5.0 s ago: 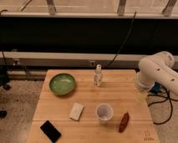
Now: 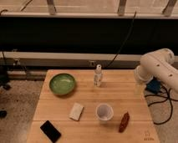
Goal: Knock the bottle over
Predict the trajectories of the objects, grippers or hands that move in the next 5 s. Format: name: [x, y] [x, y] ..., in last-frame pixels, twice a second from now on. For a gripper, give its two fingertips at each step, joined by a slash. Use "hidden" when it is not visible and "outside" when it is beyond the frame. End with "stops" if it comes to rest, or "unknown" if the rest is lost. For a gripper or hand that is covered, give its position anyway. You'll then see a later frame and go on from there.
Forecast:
robot's right gripper: [137, 94]/[132, 74] [136, 93]/[132, 74] [136, 92]/[131, 73] [136, 91]/[131, 72] [135, 90]/[130, 71] [135, 90]/[130, 71] [134, 89]/[129, 70] [128, 86]/[124, 72] [122, 79]/[121, 76] [114, 76]/[114, 75] [109, 74]/[109, 73]

